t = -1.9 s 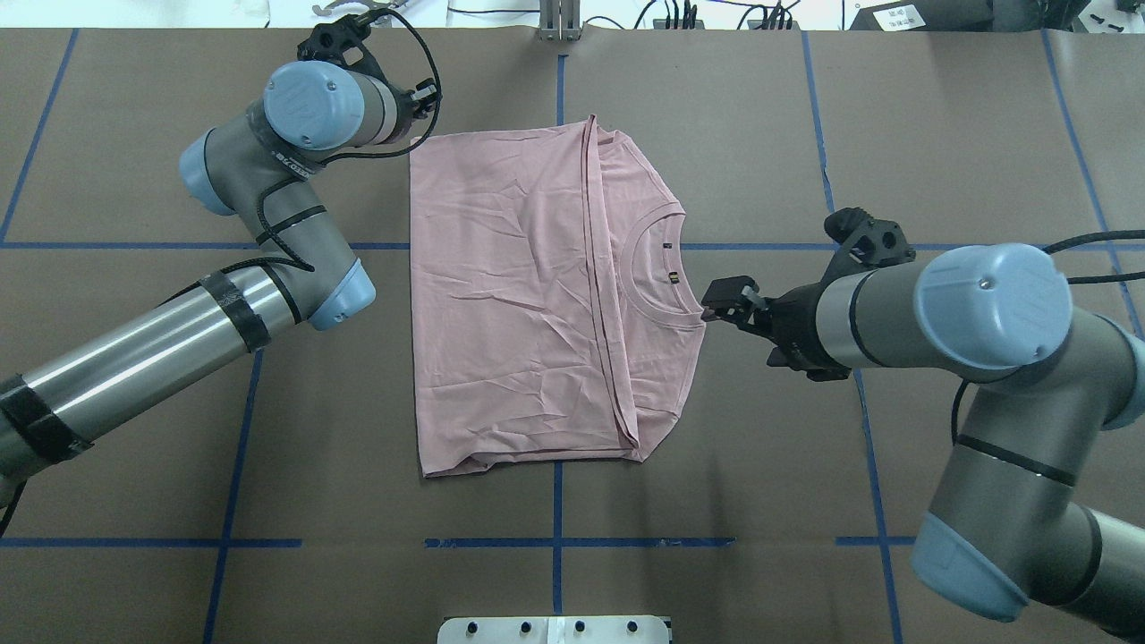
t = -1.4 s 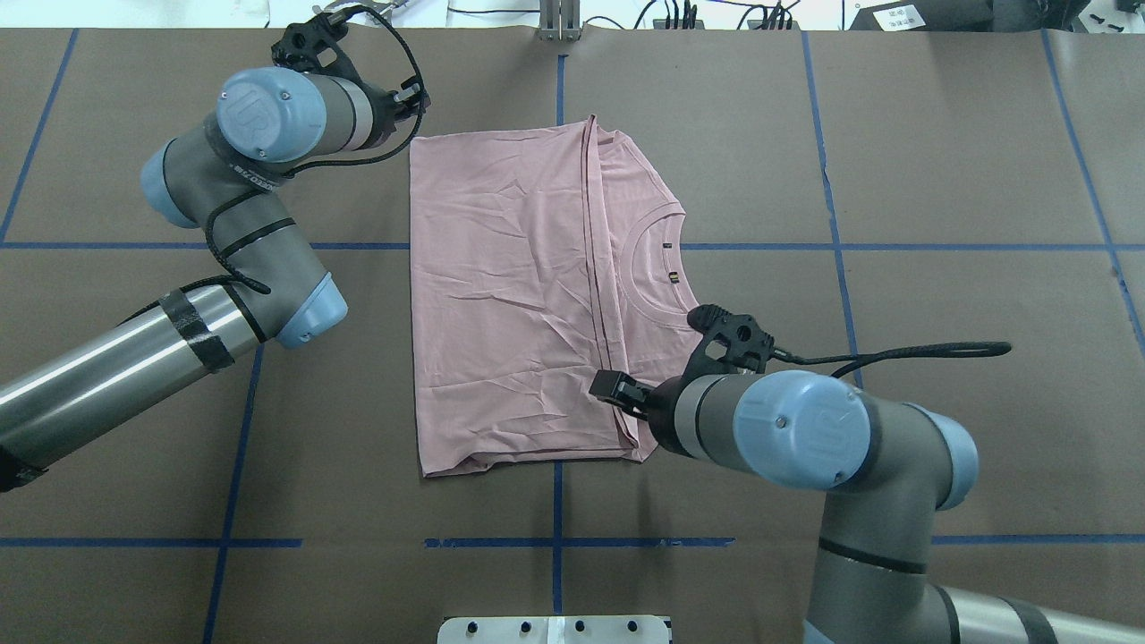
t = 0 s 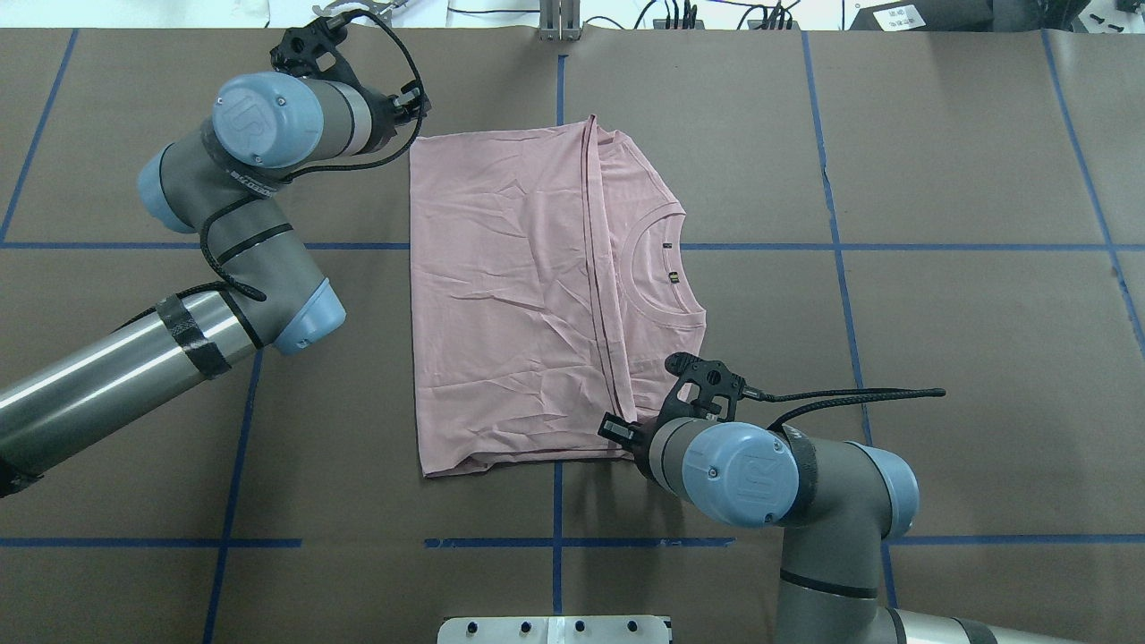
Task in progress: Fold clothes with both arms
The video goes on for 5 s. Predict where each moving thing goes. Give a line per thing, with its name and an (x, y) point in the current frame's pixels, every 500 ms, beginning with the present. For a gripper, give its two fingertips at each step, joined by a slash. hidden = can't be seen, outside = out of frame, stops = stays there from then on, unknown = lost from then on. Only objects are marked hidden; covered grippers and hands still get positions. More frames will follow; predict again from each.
robot's left gripper: (395, 128)/(422, 111) (394, 128)/(422, 112) (394, 128)/(421, 112) (395, 129)/(422, 112) (397, 131)/(424, 114) (397, 132)/(424, 115) (398, 132)/(424, 115) (399, 132)/(425, 115) (406, 197)/(432, 175) (401, 354)/(429, 329) (409, 447)/(440, 420)
robot's right gripper: (614, 430)/(656, 448) (633, 437)/(634, 438) (634, 435)/(638, 436) (628, 427)/(658, 440) (629, 425)/(662, 438) (633, 425)/(663, 437) (647, 429)/(648, 430) (645, 421)/(645, 421) (648, 421)/(649, 422) stops

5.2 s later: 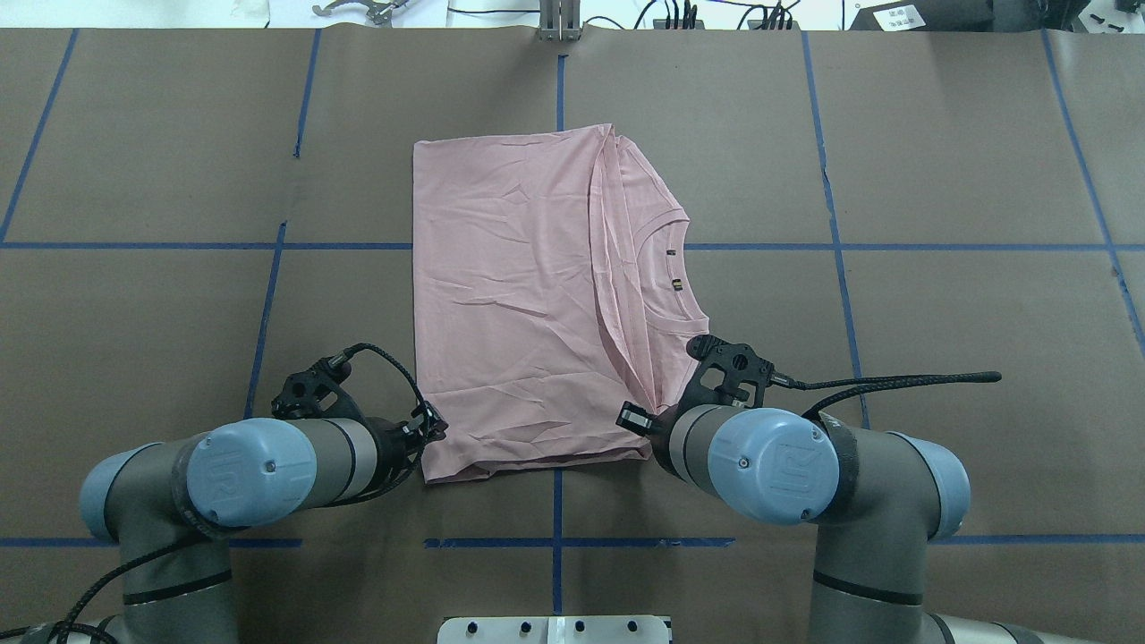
pink T-shirt: (546, 302) (546, 302) (547, 304) (557, 325) (565, 342) (569, 306) (569, 288) (556, 273) stops
robot's left gripper: (412, 456)/(443, 430) (427, 477)/(457, 453) (431, 477)/(450, 462) (448, 468)/(448, 467) (448, 428)/(449, 428) (447, 283)/(448, 283) (436, 235)/(436, 234) (422, 176)/(425, 174) (371, 149)/(418, 124) (208, 124)/(266, 116) outside
robot's right gripper: (650, 429)/(651, 429) (650, 429)/(651, 429) (649, 429)/(650, 429) (653, 434)/(653, 434) (675, 450)/(676, 450) (666, 317)/(667, 317) (656, 232)/(657, 233) (641, 176)/(651, 182) (677, 118)/(727, 143) (862, 85)/(920, 106) (1059, 92)/(1121, 92)

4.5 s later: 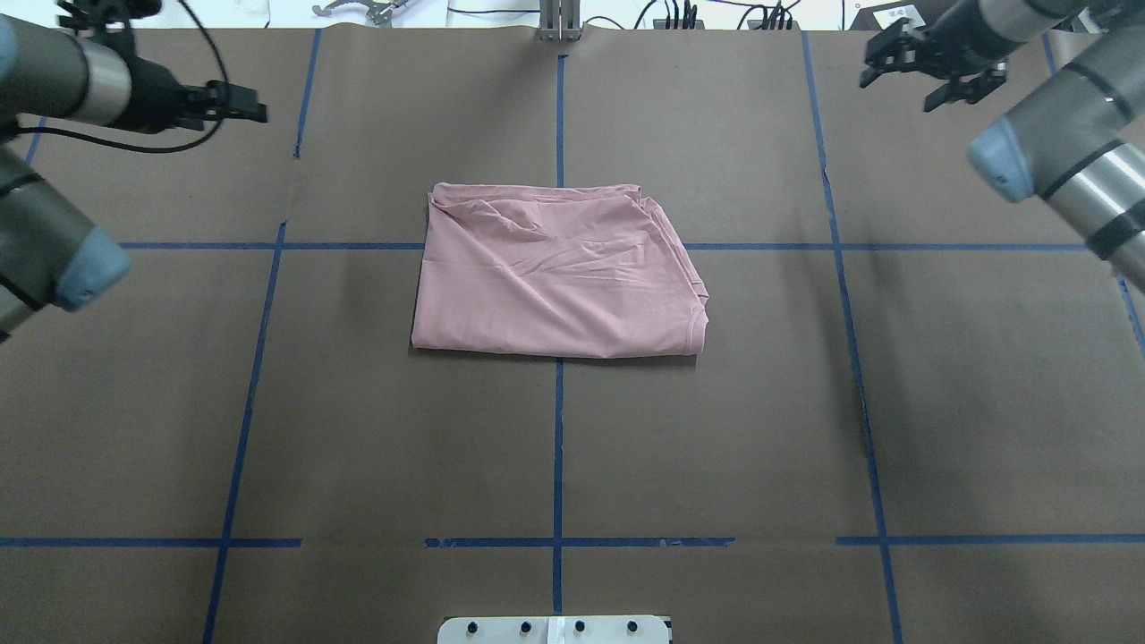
robot's left gripper: (208, 124)/(266, 116) outside outside outside outside outside outside outside stops
robot's right gripper: (862, 85)/(920, 106) (1059, 92)/(1121, 92) (1125, 152)/outside outside outside outside outside stops

